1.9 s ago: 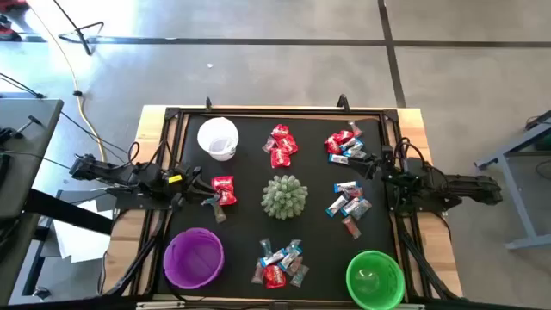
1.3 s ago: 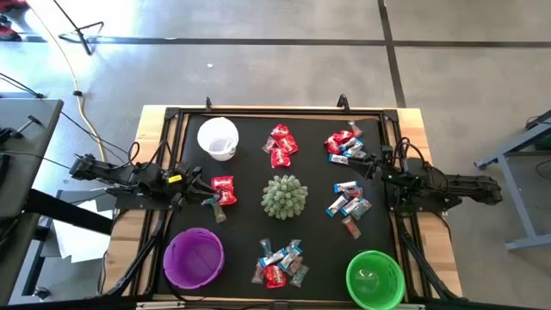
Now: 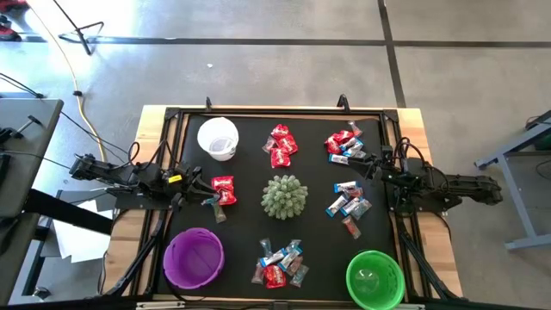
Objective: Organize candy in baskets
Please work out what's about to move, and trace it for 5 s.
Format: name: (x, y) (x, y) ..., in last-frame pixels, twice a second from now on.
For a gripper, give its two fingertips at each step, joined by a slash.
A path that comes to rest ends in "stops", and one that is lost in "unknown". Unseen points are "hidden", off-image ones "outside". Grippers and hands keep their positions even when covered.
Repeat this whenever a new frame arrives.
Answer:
left gripper: (215, 195)/(216, 192) (215, 195)/(216, 192) (215, 194)/(216, 191) (215, 192)/(216, 189) (215, 194)/(216, 191) (212, 199)/(213, 197) (208, 203)/(209, 200) (199, 197)/(201, 194) (192, 191)/(194, 188) (189, 195)/(191, 190) (189, 196)/(191, 191)

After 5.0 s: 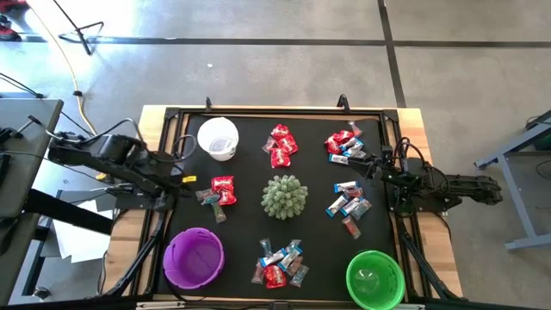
red wrapped candy: (222, 183) (222, 183) (222, 183) (222, 184) (222, 185) (223, 187) (223, 185) (225, 166) (226, 144) hidden (223, 146)
left gripper: (189, 196)/(191, 191) (204, 193)/(207, 182) (215, 193)/(220, 175) (220, 194)/(223, 177) (220, 194)/(223, 178) (220, 191)/(222, 182) (221, 186)/(223, 181) (222, 169)/(223, 163) (223, 148)/(223, 142) (222, 142)/(220, 132) (222, 149)/(221, 135)

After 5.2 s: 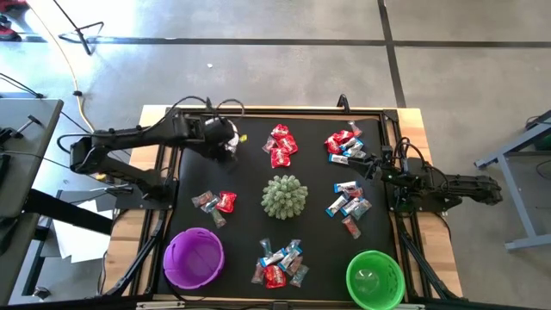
red wrapped candy: (226, 201) (226, 201) (226, 201) (226, 201) (226, 201) hidden hidden hidden (219, 139) (222, 133) (224, 134)
left gripper: (222, 152)/(222, 136) (224, 183)/(228, 167) (224, 204)/(232, 188) (223, 207)/(231, 192) (223, 205)/(230, 194) (224, 200)/(228, 195) (223, 196)/(227, 190) (219, 174)/(222, 169) (218, 141)/(218, 136) (223, 137)/(220, 129) (220, 141)/(217, 129)

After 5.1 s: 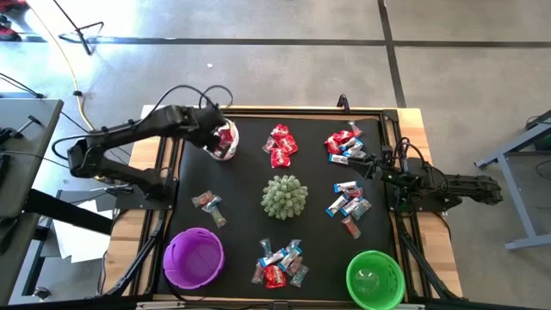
red candy in clear wrapper: (202, 199) (202, 199) hidden hidden hidden hidden hidden hidden (189, 226) hidden (207, 269)
left gripper: (219, 143)/(216, 129) (206, 185)/(210, 171) (198, 203)/(206, 190) (198, 204)/(205, 193) (199, 202)/(203, 196) (200, 200)/(202, 197) (200, 198)/(203, 194) (193, 211)/(196, 208) (184, 235)/(188, 232) (182, 256)/(190, 251) (183, 245)/(195, 236)

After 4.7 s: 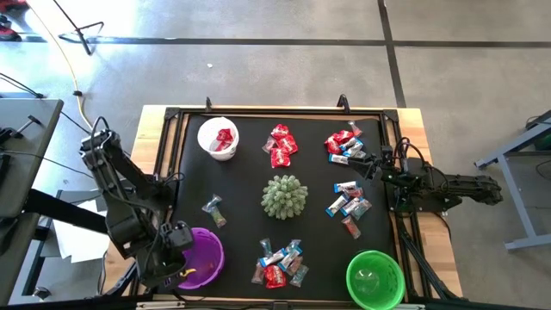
left gripper: (180, 257)/(193, 250) (185, 236)/(197, 226) (214, 196)/(220, 183) (214, 202)/(221, 189) (214, 206)/(221, 194) (214, 206)/(219, 197) (214, 205)/(218, 199) (216, 202)/(218, 198) (216, 203)/(218, 199) (201, 222)/(204, 219) (189, 240)/(192, 238)

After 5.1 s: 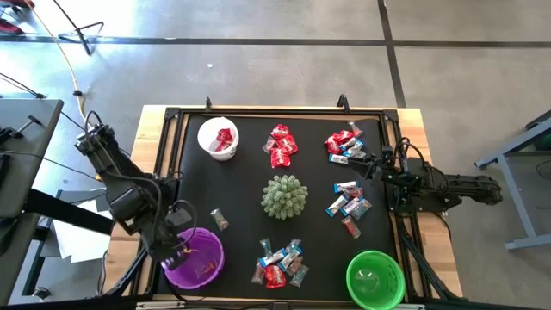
left gripper: (187, 244)/(190, 241) (190, 249)/(193, 246) (194, 251)/(197, 249) (194, 253)/(200, 248) (190, 254)/(202, 245) (187, 245)/(199, 237) (184, 233)/(196, 223) (182, 220)/(192, 210) (204, 195)/(210, 182) (208, 212)/(222, 206) (209, 221)/(225, 216)

